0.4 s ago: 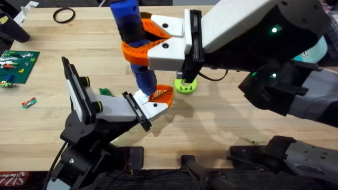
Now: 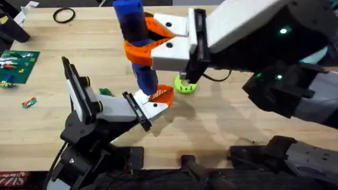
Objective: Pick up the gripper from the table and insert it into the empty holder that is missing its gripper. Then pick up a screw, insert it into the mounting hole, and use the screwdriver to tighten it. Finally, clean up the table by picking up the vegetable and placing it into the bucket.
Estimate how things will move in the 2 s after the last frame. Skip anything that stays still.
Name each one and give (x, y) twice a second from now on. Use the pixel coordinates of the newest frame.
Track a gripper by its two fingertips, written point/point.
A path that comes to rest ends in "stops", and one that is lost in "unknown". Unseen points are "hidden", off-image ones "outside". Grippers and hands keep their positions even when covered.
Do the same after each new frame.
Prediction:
right gripper: (125, 44)/(132, 21) (126, 38)/(134, 13) (123, 39)/(132, 15) (122, 40)/(130, 17) (122, 41)/(130, 18)

